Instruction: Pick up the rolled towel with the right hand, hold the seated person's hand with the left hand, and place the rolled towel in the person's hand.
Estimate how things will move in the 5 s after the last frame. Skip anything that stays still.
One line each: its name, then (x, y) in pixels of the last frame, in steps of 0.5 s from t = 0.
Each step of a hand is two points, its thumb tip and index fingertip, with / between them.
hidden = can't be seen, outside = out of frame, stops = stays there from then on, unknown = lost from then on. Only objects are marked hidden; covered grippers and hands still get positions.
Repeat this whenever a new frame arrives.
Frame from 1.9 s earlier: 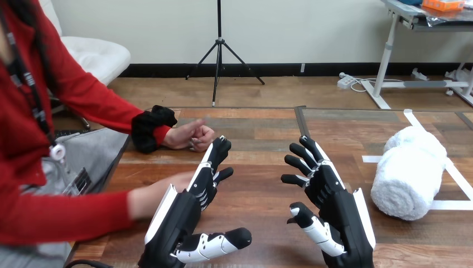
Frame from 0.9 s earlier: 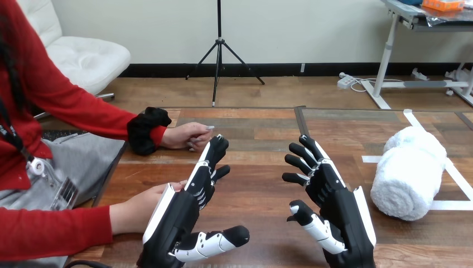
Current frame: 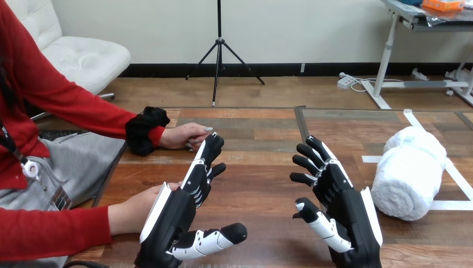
left robot hand: (244, 231)/(216, 134) (247, 232)/(217, 134) (248, 232)/(219, 134) (249, 232)/(220, 135) stops
right robot hand: (298, 202)/(309, 138) (296, 201)/(309, 137) (310, 183)/(330, 122) (336, 154)/(365, 96) (362, 125)/(401, 71) (382, 101)/(427, 53) (395, 79)/(448, 42) (405, 62)/(466, 40) (406, 59)/(471, 44) (401, 73)/(460, 65) (394, 96)/(442, 96)
human hand on the right: (211, 129)/(205, 138) (210, 128)/(205, 138) (199, 123)/(195, 134) (181, 115)/(180, 127) (163, 106)/(164, 121) (79, 71)/(79, 83) (1, 37)/(0, 46) (1, 38)/(0, 51) (1, 42)/(0, 56) (1, 45)/(0, 58) (1, 46)/(0, 58)

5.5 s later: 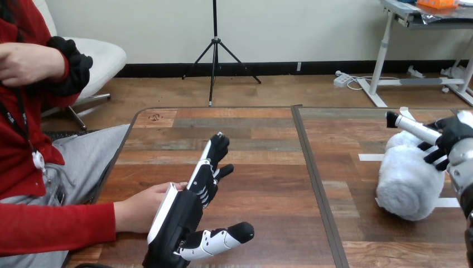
rolled white towel: (412, 174) (415, 174) (419, 174) (420, 173) (418, 172) (415, 170) (410, 168) (404, 168) (401, 167) (394, 167) (378, 167)
left robot hand: (251, 231)/(221, 134) (250, 231)/(218, 132) (248, 230)/(216, 130) stops
right robot hand: (388, 118)/(425, 127) (379, 127)/(421, 130) (372, 136)/(418, 131) (368, 142)/(415, 132) (365, 143)/(412, 131) (362, 142)/(410, 127) (359, 144)/(404, 128) (354, 147)/(394, 132) (352, 150)/(388, 134) (346, 153)/(377, 135) (325, 159)/(346, 142)

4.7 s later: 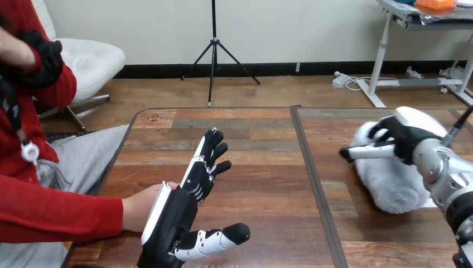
rolled white towel: (390, 167) (370, 167) (358, 171) (350, 174) (361, 176) (368, 173) (374, 170) (382, 167) (395, 162) (404, 159) (407, 157)
left robot hand: (247, 232)/(215, 129) (244, 231)/(211, 128) (243, 233)/(212, 128) (243, 234)/(212, 128) (243, 234)/(212, 128) (244, 235)/(214, 129) (245, 236)/(216, 130) (246, 236)/(218, 131) (249, 236)/(222, 131) (254, 230)/(226, 125) (258, 226)/(231, 120)
right robot hand: (341, 153)/(370, 135) (313, 164)/(330, 146) (298, 200)/(308, 180) (289, 229)/(294, 207) (307, 232)/(309, 207) (310, 221)/(312, 196) (313, 210)/(315, 184) (315, 199)/(318, 172) (319, 185)/(322, 155) (330, 159)/(334, 121) (353, 123)/(365, 76)
human hand on the left: (181, 184)/(186, 193) (180, 184)/(185, 193) (178, 186)/(184, 197) (176, 188)/(183, 200) (176, 188)/(183, 200) (177, 188)/(183, 199) (179, 187)/(182, 199) (180, 185)/(182, 196) (178, 178)/(180, 186) (167, 176)/(171, 183) (154, 171)/(165, 173)
human hand on the right: outside outside outside (62, 182)/(89, 191) (111, 187)/(132, 189) (114, 184)/(138, 185) (118, 181)/(143, 181) (121, 176)/(148, 176) (122, 167)/(152, 166) (116, 166)/(146, 165) (107, 162)/(141, 161)

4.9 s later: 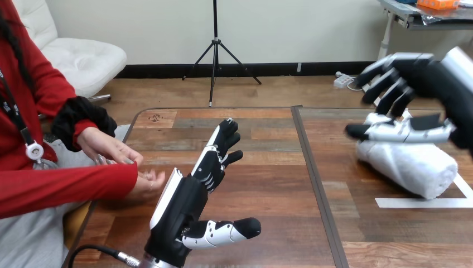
rolled white towel: (406, 157) (408, 156) (406, 156) (406, 156) (415, 153) (420, 153) (418, 155) (413, 154) (409, 153) (386, 155) (372, 155)
left robot hand: (258, 226)/(231, 119) (260, 228)/(233, 121) (260, 232)/(232, 126) (259, 238)/(231, 132) (256, 240)/(229, 137) (253, 239)/(226, 137) (250, 238)/(221, 133) (245, 243)/(215, 134) (241, 249)/(208, 141) (244, 245)/(211, 138) (247, 242)/(214, 135)
right robot hand: (347, 130)/(356, 84) (378, 95)/(403, 43) (395, 93)/(434, 44) (398, 125)/(443, 89) (405, 146)/(453, 121) (406, 149)/(456, 128) (400, 150)/(450, 129) (392, 158)/(436, 136) (387, 165)/(425, 144) (374, 171)/(403, 146) (364, 172)/(387, 146)
human hand on the left: (153, 172)/(164, 175) (156, 167)/(167, 165) (161, 162)/(164, 171) (163, 162)/(169, 168) (160, 160)/(164, 170) (170, 162)/(171, 176) (189, 167)/(189, 181) (194, 175)/(196, 187) (200, 178)/(202, 190) stops
human hand on the right: (106, 162)/(140, 162) (112, 159)/(145, 158) (118, 160)/(144, 159) (122, 160)/(144, 158) (128, 160)/(146, 159) (148, 152)/(154, 159) (175, 140)/(167, 156) (197, 129)/(192, 143) (218, 124)/(214, 135) (220, 132)/(215, 140) (220, 130)/(214, 139)

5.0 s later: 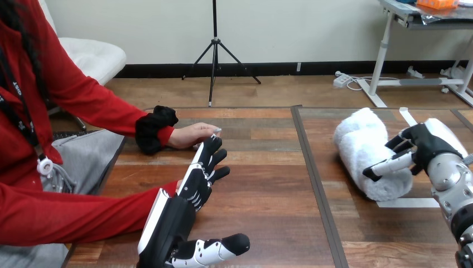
rolled white towel: (372, 155) (354, 156) (335, 158) (319, 159) (318, 153) (321, 141) (317, 134) (312, 126) (309, 119) (309, 118) (304, 124)
left robot hand: (247, 242)/(214, 135) (247, 240)/(215, 134) (247, 238)/(215, 133) (247, 237)/(216, 132) (245, 237)/(215, 131) (245, 237)/(216, 132) (245, 238)/(216, 133) (244, 239)/(216, 134) (243, 239)/(215, 134) (238, 234)/(207, 131) (228, 225)/(195, 123)
right robot hand: (364, 172)/(387, 146) (349, 175)/(369, 146) (333, 177)/(350, 147) (320, 178)/(335, 147) (318, 174)/(333, 141) (321, 165)/(339, 131) (317, 162)/(337, 126) (314, 160)/(334, 122) (312, 157)/(332, 117) (311, 159)/(333, 118) (305, 166)/(327, 126)
human hand on the right: (220, 130)/(214, 139) (220, 129)/(215, 139) (221, 128)/(215, 138) (221, 127)/(215, 137) (221, 125)/(215, 136) (216, 120)/(213, 131) (193, 104)/(193, 115) (171, 88)/(173, 99) (150, 89)/(152, 100) (138, 114)/(136, 124) (140, 111)/(139, 122)

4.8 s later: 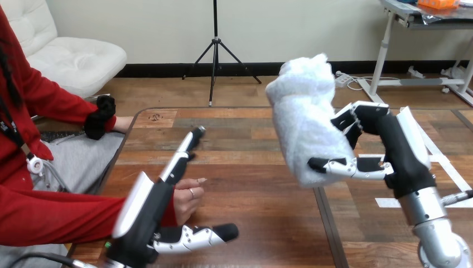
rolled white towel: (309, 121) (298, 129) (286, 136) (278, 141) (275, 140) (273, 138) (271, 136) (270, 133) (270, 130) (271, 127) (271, 124)
left robot hand: (236, 231)/(202, 129) (216, 216)/(183, 115) (196, 202)/(163, 102) (181, 194)/(151, 97) (175, 198)/(154, 107) (175, 206)/(162, 122) (175, 219)/(167, 139) (173, 230)/(169, 153) (173, 237)/(171, 161) (169, 247)/(171, 172) (167, 252)/(168, 178)
right robot hand: (310, 162)/(332, 122) (298, 172)/(320, 131) (287, 181)/(308, 140) (279, 187)/(299, 146) (276, 186)/(297, 146) (274, 185)/(296, 145) (273, 184)/(294, 144) (271, 182)/(293, 141) (271, 180)/(294, 138) (272, 178)/(296, 136) (273, 178)/(298, 135)
human hand on the right: (135, 118)/(133, 129) (149, 100)/(148, 111) (164, 82)/(162, 94) (180, 83)/(178, 97) (200, 107)/(197, 122) (214, 119)/(208, 132) (215, 125)/(208, 136) stops

